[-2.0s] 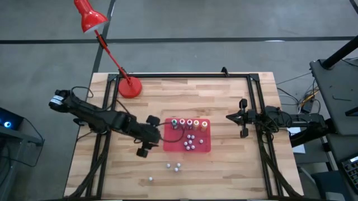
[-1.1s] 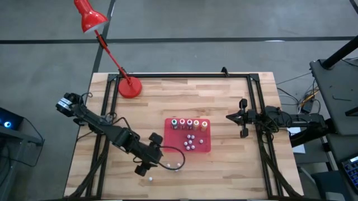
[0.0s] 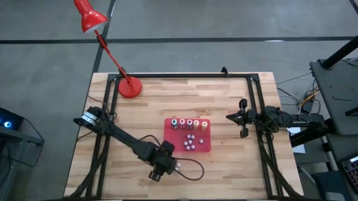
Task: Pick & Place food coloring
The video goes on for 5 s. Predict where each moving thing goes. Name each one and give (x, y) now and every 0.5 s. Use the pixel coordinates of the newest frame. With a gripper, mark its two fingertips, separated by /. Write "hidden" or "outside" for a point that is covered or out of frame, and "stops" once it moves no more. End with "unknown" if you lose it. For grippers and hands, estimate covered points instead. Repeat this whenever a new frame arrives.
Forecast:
robot's left gripper: (171, 162)/(168, 170) (172, 161)/(168, 169) (173, 163)/(169, 171) (172, 165)/(169, 171) (173, 166)/(171, 171) (172, 166)/(170, 170) (172, 167)/(172, 169) (173, 162)/(173, 163) (180, 143)/(179, 144) (183, 136)/(182, 137) (183, 137)/(181, 138)

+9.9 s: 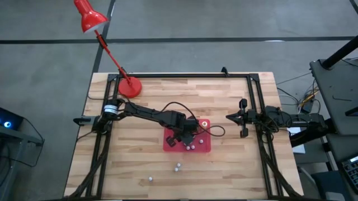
robot's left gripper: (189, 135)/(186, 137) (187, 135)/(185, 137) (188, 134)/(186, 136) (187, 134)/(184, 136) (182, 140)/(180, 142) (167, 155)/(166, 158) (162, 163)/(161, 167) (154, 173)/(152, 183) (151, 179)/(149, 189) (151, 177)/(149, 187) (152, 176)/(150, 185)

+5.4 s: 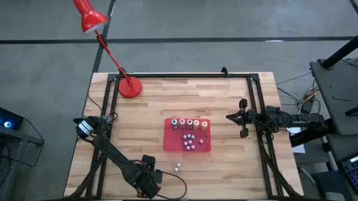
robot's left gripper: (153, 176)/(152, 184) (154, 177)/(152, 185) (153, 178)/(152, 183) (153, 179)/(153, 180) (157, 176)/(157, 178) (169, 153)/(169, 155) (174, 138)/(174, 140) (176, 137)/(175, 138) (179, 138)/(178, 138) stops

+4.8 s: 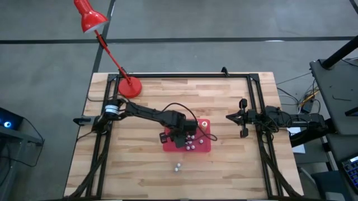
robot's left gripper: (182, 139)/(180, 139) (182, 139)/(180, 140) (182, 139)/(181, 140) (184, 139)/(180, 140) (184, 137)/(180, 139) (183, 136)/(180, 138) (180, 138)/(176, 140) (178, 148)/(174, 151) (176, 157)/(174, 162) (173, 166)/(175, 170) (173, 171)/(176, 175)

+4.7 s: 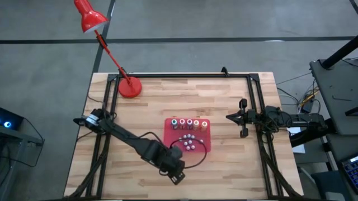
robot's left gripper: (173, 168)/(176, 172) (173, 174)/(176, 177) (180, 179)/(183, 182) (179, 176)/(182, 178) (178, 169)/(181, 171) (177, 170)/(181, 171) (177, 169)/(180, 171) (176, 170)/(179, 172) (175, 170)/(177, 172) (173, 171)/(178, 175) (176, 168)/(181, 172)

